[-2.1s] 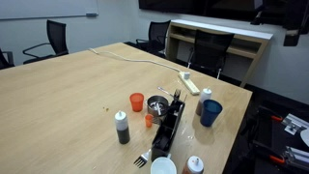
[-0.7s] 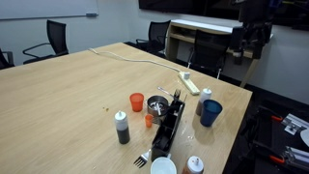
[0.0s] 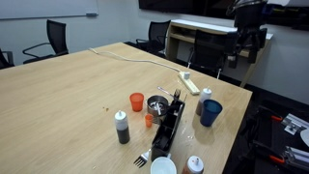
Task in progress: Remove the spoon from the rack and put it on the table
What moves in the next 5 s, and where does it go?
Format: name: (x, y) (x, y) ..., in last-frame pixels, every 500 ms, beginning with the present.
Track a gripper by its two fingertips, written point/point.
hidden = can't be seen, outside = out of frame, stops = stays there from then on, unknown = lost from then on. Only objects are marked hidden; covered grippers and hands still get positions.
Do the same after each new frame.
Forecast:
gripper: (249, 63)/(232, 68) (242, 65)/(226, 70) (221, 79)/(205, 84) (209, 91)/(192, 94) (209, 90)/(192, 93) (200, 94)/(183, 93) (196, 99)/(179, 97) (199, 100)/(182, 97) (199, 101)/(182, 98) (195, 101)/(183, 100) (188, 103)/(186, 102)

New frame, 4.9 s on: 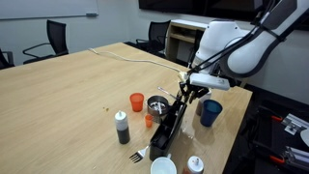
metal spoon: (182, 109) (181, 112) (179, 112) (176, 111) (177, 111) (178, 109) (178, 105) (182, 95) (192, 91) (194, 101) (196, 111)
black utensil rack: (168, 131) (170, 132) (172, 135) (170, 136) (169, 139) stops
large silver fork: (143, 151) (144, 152) (161, 164) (161, 165) (160, 167) stops
metal fork: (158, 120) (159, 121) (161, 130) (158, 133) (157, 136) stops
dark metal fork: (178, 101) (179, 102) (171, 102) (167, 102) (167, 104) stops
white-handled utensil: (160, 109) (162, 112) (161, 121) (157, 125) (156, 129) (157, 126) stops
gripper: (190, 102)/(185, 101) (186, 103)/(185, 103) (181, 101)/(180, 101) (178, 99)/(177, 99) (179, 100)/(179, 100) (181, 98)/(180, 98) (181, 93)/(181, 93) (185, 80)/(185, 79) (197, 76)/(196, 76) (196, 86)/(196, 86) (194, 94)/(193, 95)

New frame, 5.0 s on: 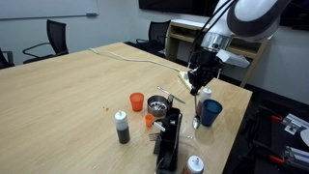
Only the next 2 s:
metal spoon: (196, 111) (200, 113) (193, 115) (187, 115) (183, 116)
gripper: (194, 94)/(193, 95) (195, 98)/(195, 98) (188, 102)/(187, 102) (183, 103)/(183, 103) (183, 103)/(180, 104)

